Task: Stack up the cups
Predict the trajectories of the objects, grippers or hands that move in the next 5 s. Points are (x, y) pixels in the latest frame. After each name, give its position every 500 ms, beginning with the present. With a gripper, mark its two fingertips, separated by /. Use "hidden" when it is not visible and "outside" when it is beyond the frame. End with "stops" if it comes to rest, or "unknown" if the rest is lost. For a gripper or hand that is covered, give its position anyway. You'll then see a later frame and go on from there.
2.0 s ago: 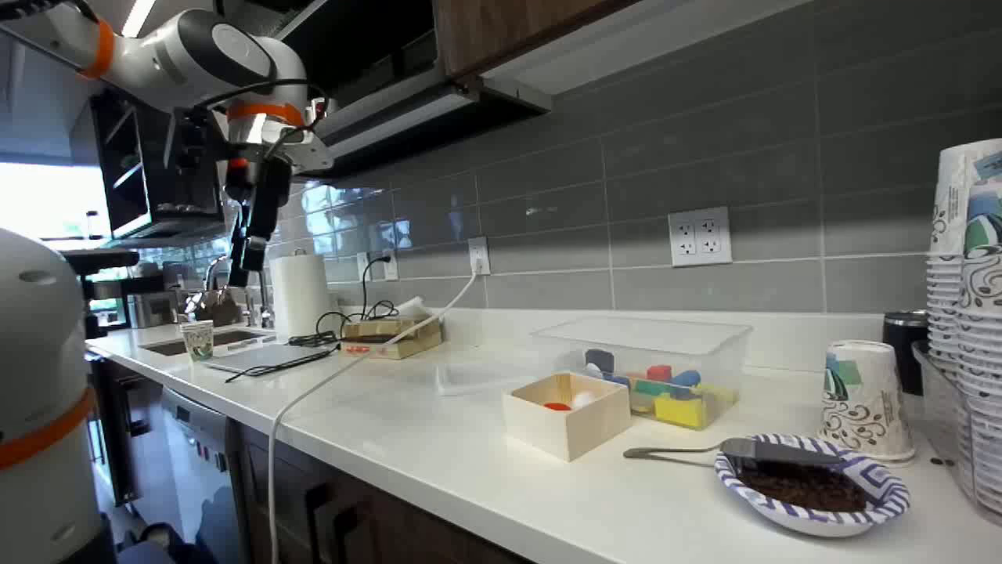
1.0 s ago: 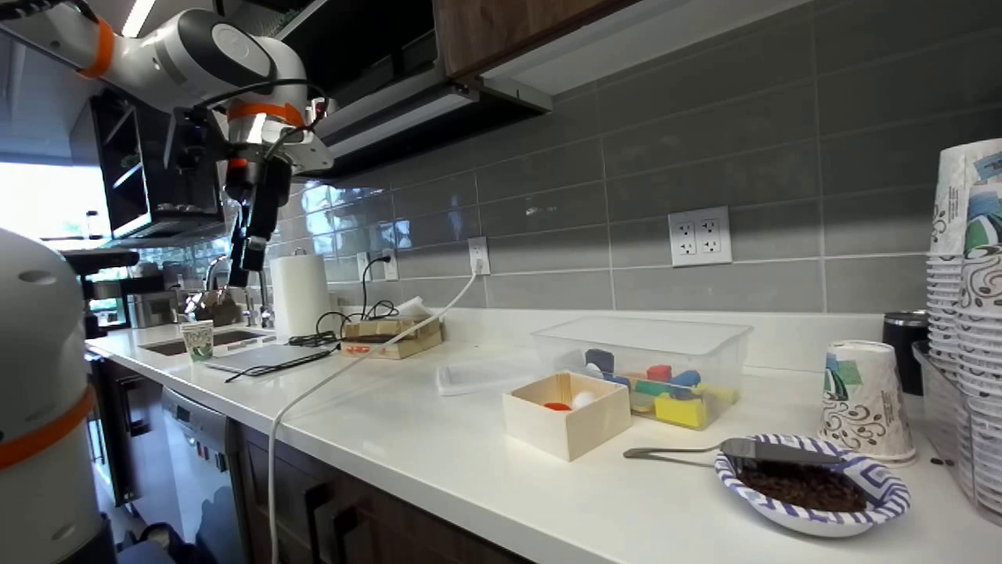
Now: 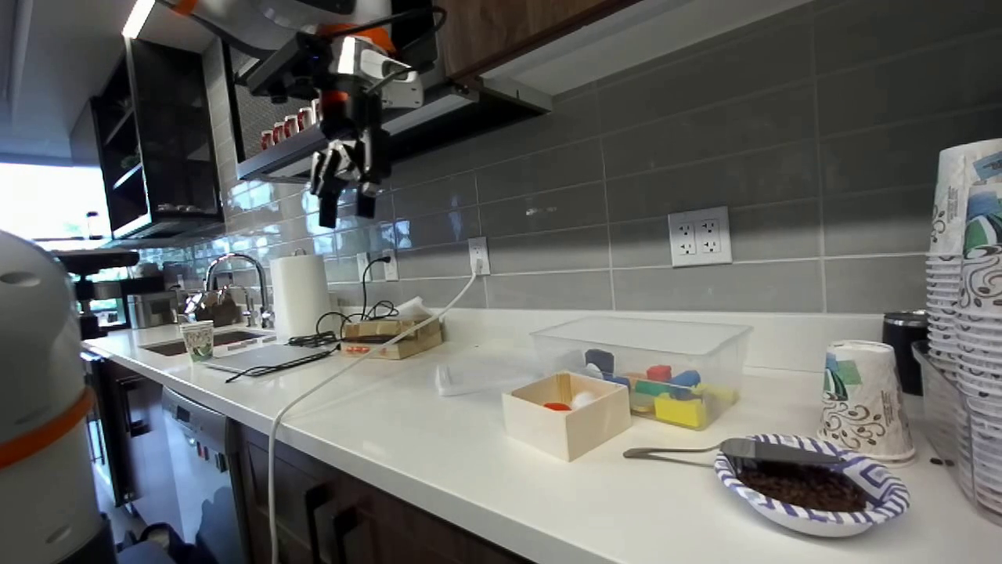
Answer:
gripper: (367, 218)/(331, 228) (476, 204)/(434, 211) (582, 197)/(539, 203) (660, 210)/(617, 208) (756, 253)/(706, 239) (799, 278)/(749, 258) (803, 279)/(757, 258) (803, 279)/(757, 259) (801, 278)/(761, 258) (838, 321)/(800, 293) (849, 352)/(817, 320)

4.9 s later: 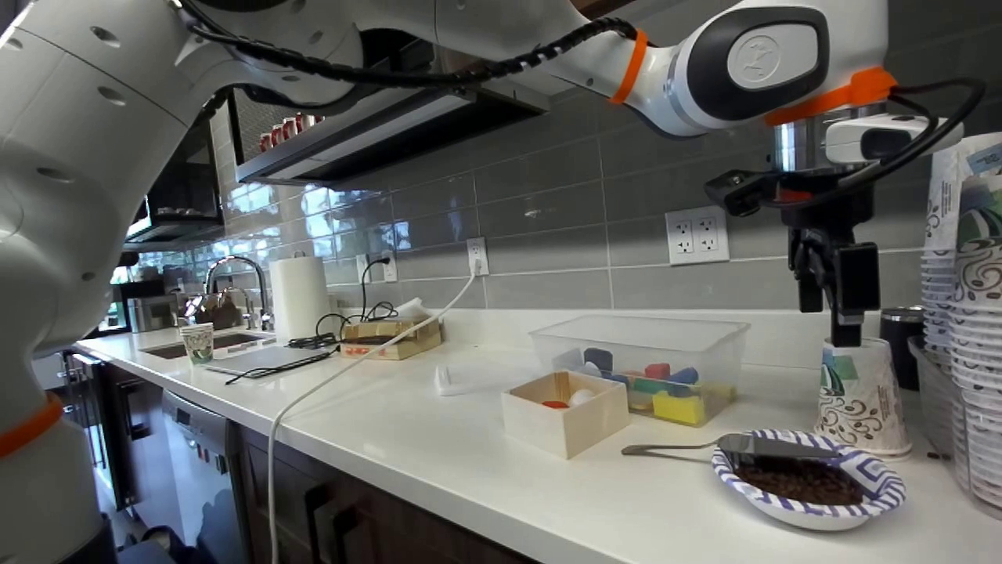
patterned nested paper cups: (863, 399) (863, 399) (863, 399) (865, 399) (870, 399) (874, 399) (876, 397) (871, 370) (843, 307) (823, 236) (818, 171)
gripper: (848, 347)/(814, 316) (856, 356)/(829, 324) (864, 365)/(843, 333) (873, 381)/(856, 350) (876, 366)/(867, 352) (881, 358)/(878, 353) (881, 353)/(879, 351) (878, 328)/(876, 326) (846, 257)/(843, 256) (820, 177)/(817, 176) (823, 111)/(821, 111)

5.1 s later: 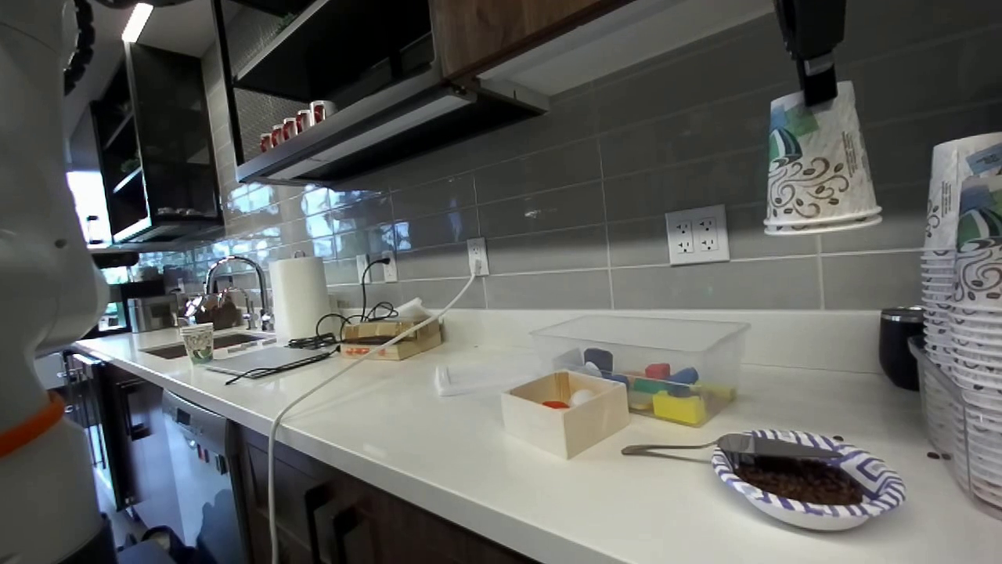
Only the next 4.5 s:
patterned nested paper cups: (819, 163) (868, 96) (939, 100) (983, 96) (985, 100) (988, 100) (992, 98) (998, 96) (1000, 105) (1000, 178)
gripper: (825, 102)/(823, 100) (873, 32)/(873, 30) (949, 39)/(951, 36) (990, 34)/(993, 30) (994, 41)/(998, 37) (984, 37)/(988, 34) (997, 26)/outside outside outside outside

